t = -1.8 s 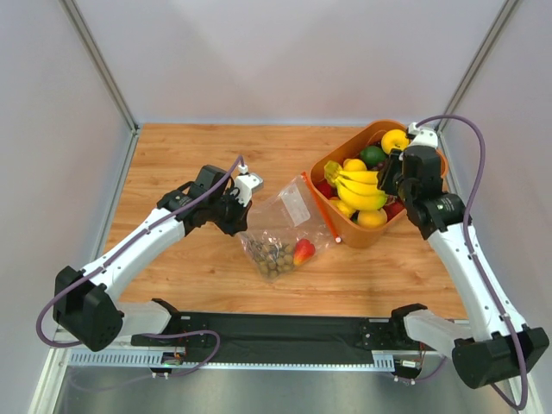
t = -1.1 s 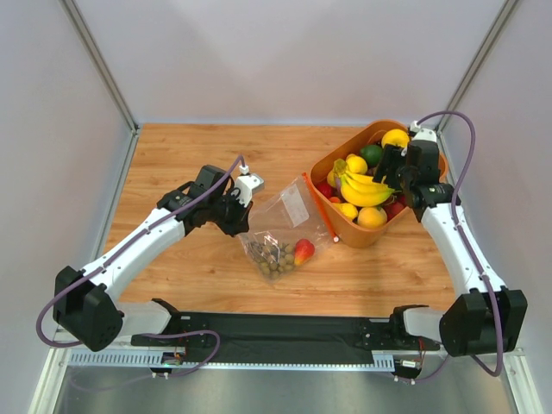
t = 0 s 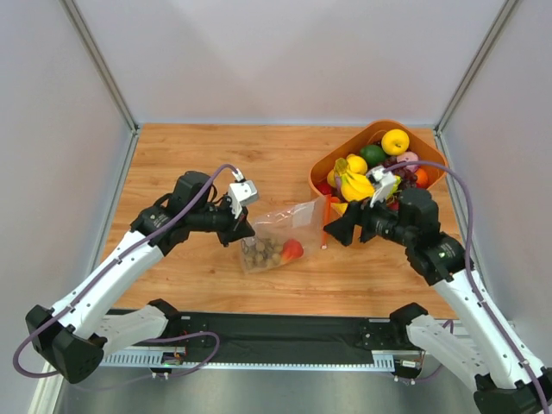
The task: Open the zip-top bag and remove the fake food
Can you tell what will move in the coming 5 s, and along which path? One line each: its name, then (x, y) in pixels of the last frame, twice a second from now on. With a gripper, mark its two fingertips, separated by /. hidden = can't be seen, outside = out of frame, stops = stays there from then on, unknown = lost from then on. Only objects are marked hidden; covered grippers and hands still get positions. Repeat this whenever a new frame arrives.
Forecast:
clear zip-top bag with orange zipper: (285, 235) (287, 241) (291, 240) (284, 239) (279, 241) (275, 241) (272, 233) (276, 232) (279, 234) (282, 234) (288, 234)
red-orange fake fruit: (292, 251) (293, 257) (298, 258) (291, 261) (284, 264) (278, 265) (282, 256) (285, 255) (289, 258) (292, 260) (294, 261)
bunch of olive-brown fake longans: (262, 253) (265, 255) (271, 250) (262, 251) (257, 253) (253, 254) hidden hidden hidden (272, 226) (275, 231)
robot's left gripper: (254, 233)/(254, 233) (256, 235)/(256, 235) (248, 224)/(253, 231) (258, 220)/(268, 244) (280, 237)/(292, 259) (278, 230)/(295, 250) (284, 242)/(285, 242) (287, 243)/(290, 247) (291, 242)/(305, 257) (290, 242)/(299, 249) (295, 245)/(295, 245)
robot's right gripper: (326, 225)/(344, 216) (316, 231)/(331, 223) (316, 230)/(316, 230) (311, 222)/(311, 222) (294, 227)/(294, 227) (285, 226)/(285, 226) (281, 222)/(281, 222) (296, 226)/(296, 226) (296, 229)/(296, 229) (295, 230)/(295, 230) (300, 233)/(314, 235)

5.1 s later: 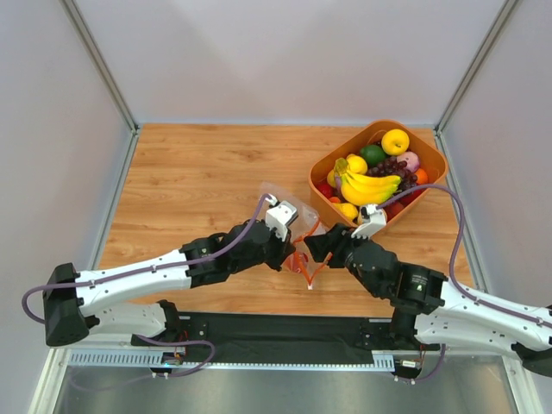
clear zip-top bag with orange zipper: (291, 235) (293, 248) (274, 267) (271, 272) (272, 275) (265, 274) (262, 270) (261, 273) (262, 272) (260, 270) (259, 268)
red-orange fake fruit: (296, 262) (298, 275) (282, 294) (278, 296) (274, 301) (268, 302) (262, 298) (253, 298) (253, 298) (255, 298) (262, 296)
bunch of olive-brown fake longans: (278, 235) (276, 253) (252, 286) (248, 286) (250, 284) (241, 284) (238, 280) (235, 280) (238, 279) (241, 275) (243, 270)
robot's left gripper: (295, 248)/(295, 248) (301, 259)/(301, 259) (299, 278)/(299, 278) (295, 288)/(295, 288) (293, 297)/(293, 297) (270, 266)/(282, 287) (223, 262)/(248, 271) (223, 270)/(247, 277) (207, 268)/(234, 271) (218, 281)/(239, 284) (222, 280)/(244, 283)
robot's right gripper: (306, 238)/(321, 239) (306, 251)/(319, 250) (293, 276)/(313, 272) (286, 291)/(305, 285) (277, 298)/(295, 291) (281, 286)/(298, 281) (284, 285)/(301, 280) (284, 286)/(302, 282) (279, 285)/(293, 282) (270, 289)/(270, 289) (260, 282)/(260, 282)

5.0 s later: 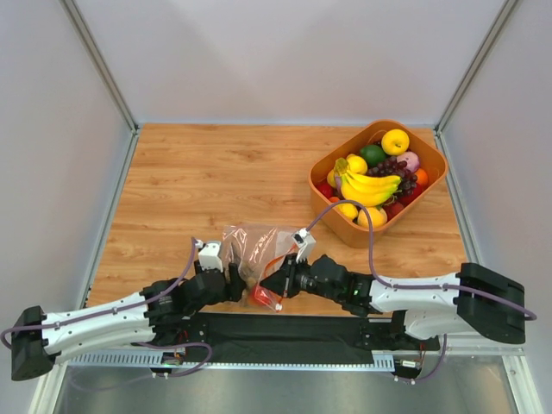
red-orange fake fruit: (263, 296) (266, 294) (269, 291) (270, 291) (272, 294) (274, 296) (278, 298) (295, 292) (313, 279) (356, 207) (402, 177)
robot's left gripper: (223, 280)/(244, 283) (234, 281)/(244, 282) (236, 282)/(245, 282) (237, 282)/(245, 283) (240, 283)/(248, 284) (242, 282)/(250, 283) (243, 283)/(251, 284) (242, 283)/(250, 284) (234, 283)/(242, 284) stops
robot's right gripper: (260, 282)/(260, 282) (282, 275)/(296, 271) (305, 273)/(312, 271) (294, 272)/(301, 270) (279, 281)/(286, 277) (262, 290)/(278, 280) (259, 304)/(276, 292) (267, 298)/(282, 288) (309, 293)/(324, 284) (343, 212)/(364, 210) (401, 161)/(421, 168)

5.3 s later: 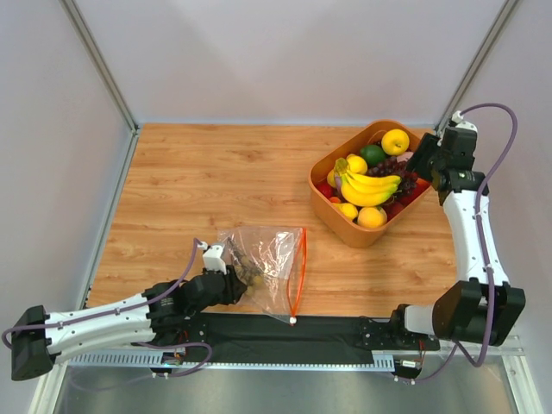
robot's left gripper: (237, 285)/(245, 286) (239, 285)/(250, 287) (238, 286)/(252, 288) (238, 286)/(252, 289) (238, 286)/(251, 289) (236, 287)/(250, 290) (236, 288)/(250, 290) (237, 288)/(251, 290) (246, 291)/(258, 295) (252, 293)/(262, 299) (257, 298)/(264, 304)
robot's right gripper: (411, 162)/(429, 170) (412, 163)/(429, 172) (412, 159)/(441, 173) (409, 158)/(440, 169) (340, 241)/(354, 236) (311, 290)/(322, 283) (299, 281)/(307, 277) (288, 287)/(296, 283) (276, 289)/(284, 283) (261, 293)/(277, 280) (259, 285)/(269, 278)

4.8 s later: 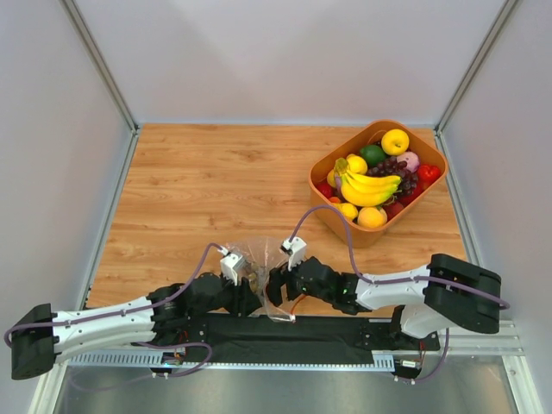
clear zip-top bag with orange zipper: (265, 279) (259, 276) (275, 275) (288, 274) (290, 274) (285, 269) (276, 259) (278, 261) (280, 264) (278, 265) (274, 266)
bunch of olive-brown fake longans: (250, 277) (250, 275) (262, 271) (270, 269) (271, 268) (267, 264) (262, 259) (263, 264) (265, 271) stops
robot's left gripper: (255, 296)/(263, 302) (258, 299)/(265, 305) (246, 289)/(256, 295) (248, 290)/(261, 298) (253, 296)/(267, 304) (257, 298)/(257, 298) (245, 290)/(245, 290) (261, 301)/(261, 301) (255, 303)/(255, 303) (254, 303)/(254, 303) (249, 301)/(253, 304)
robot's right gripper: (260, 290)/(277, 278) (257, 284)/(259, 282) (267, 280)/(267, 280) (283, 278)/(283, 278) (284, 281)/(284, 281) (286, 280)/(286, 280) (306, 279)/(306, 279) (304, 279)/(304, 279) (318, 259)/(318, 259) (307, 265)/(307, 265) (286, 272)/(288, 271)

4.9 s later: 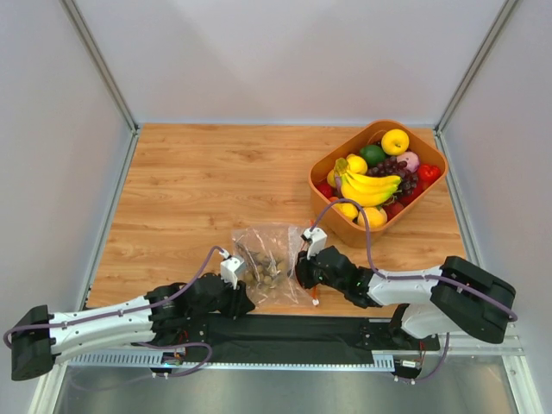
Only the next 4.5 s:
clear zip-top bag with orange zipper: (274, 266) (270, 267) (262, 272) (250, 276) (248, 277) (254, 279) (267, 271) (291, 277) (295, 279) (296, 282)
bunch of olive-brown fake longans: (262, 268) (258, 271) (247, 276) (234, 281) (233, 282) (242, 281) (258, 272) (277, 277) (283, 279) (286, 283)
robot's left gripper: (248, 301)/(254, 305) (251, 304)/(251, 304) (258, 310)/(258, 310) (260, 312)/(260, 312) (259, 312)/(259, 312) (258, 310)/(258, 310) (251, 296)/(258, 302) (246, 277)/(263, 290) (238, 261)/(256, 271) (251, 262)/(261, 267)
robot's right gripper: (287, 272)/(289, 271) (271, 275)/(285, 265) (262, 277)/(276, 268) (248, 286)/(259, 277) (241, 291)/(251, 282) (244, 293)/(247, 290) (274, 274)/(278, 271) (294, 279)/(298, 277) (297, 282)/(301, 280) (297, 288)/(301, 285)

